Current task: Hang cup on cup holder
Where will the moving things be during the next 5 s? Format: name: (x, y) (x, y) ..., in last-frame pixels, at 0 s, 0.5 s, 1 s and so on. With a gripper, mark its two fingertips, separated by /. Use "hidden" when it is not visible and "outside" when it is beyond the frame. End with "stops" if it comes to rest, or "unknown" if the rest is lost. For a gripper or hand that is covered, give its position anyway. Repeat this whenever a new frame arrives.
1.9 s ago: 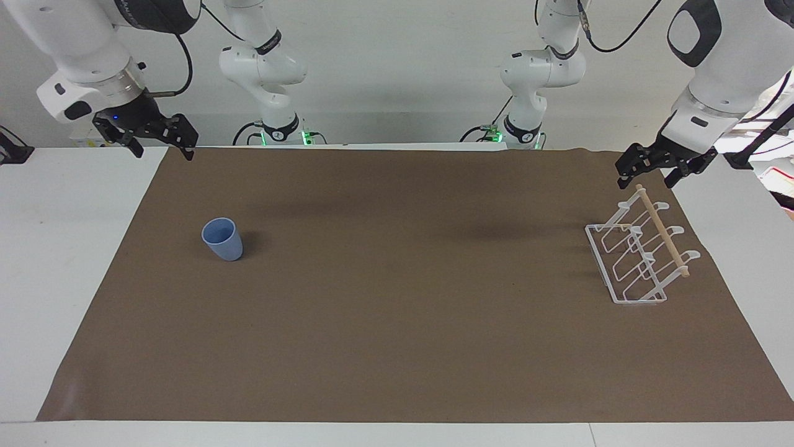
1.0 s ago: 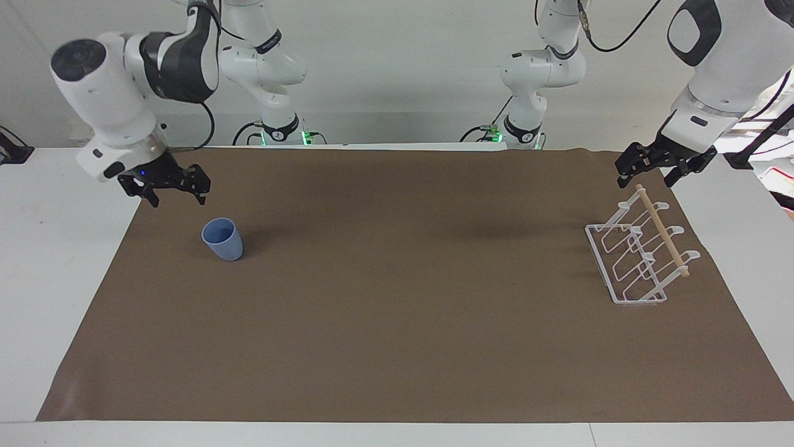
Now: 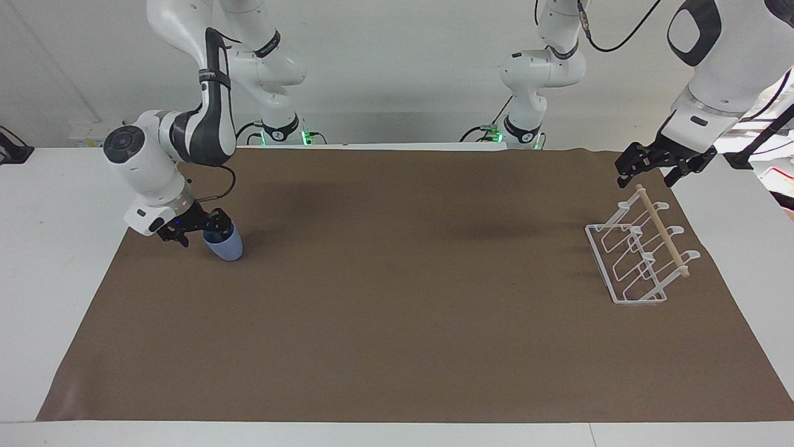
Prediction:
blue plastic cup: (223, 238) (223, 238) (236, 236) (333, 231) (428, 216) (470, 198) (484, 186) (486, 184) (484, 184) (484, 184) (501, 192)
robot's left gripper: (624, 183)/(667, 181) (624, 183)/(667, 181) (619, 173)/(662, 171) (618, 171)/(659, 168) (582, 180)/(606, 165) (552, 180)/(556, 153) (519, 200)/(517, 169) (495, 211)/(495, 182) (493, 208)/(492, 184) (494, 208)/(493, 184) (510, 213)/(506, 188)
robot's right gripper: (189, 244)/(225, 238) (201, 246)/(218, 242) (211, 243)/(213, 243) (310, 239)/(311, 238) (424, 218)/(425, 217) (456, 200)/(457, 200) (468, 189)/(469, 189) (471, 186)/(472, 186) (470, 187)/(471, 187) (471, 187)/(472, 187) (460, 195)/(466, 194)

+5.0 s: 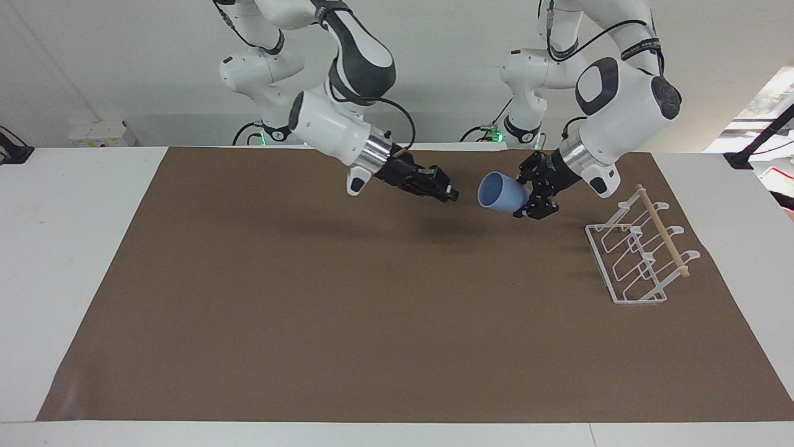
blue plastic cup: (504, 194) (539, 205) (604, 203) (672, 208) (691, 227) (667, 238) (666, 240) (650, 245) (636, 265) stops
robot's left gripper: (515, 214)/(511, 190) (558, 225)/(556, 201) (626, 215)/(625, 189) (710, 205)/(707, 174) (707, 243)/(701, 212) (687, 249)/(680, 220) (688, 249)/(680, 221) (668, 252)/(661, 226) (666, 262)/(655, 228) (662, 259)/(646, 224) (666, 202)/(670, 162)
robot's right gripper: (451, 199)/(459, 197) (297, 202)/(325, 198) (182, 156)/(225, 161) (152, 139)/(198, 144) (157, 142)/(204, 146) stops

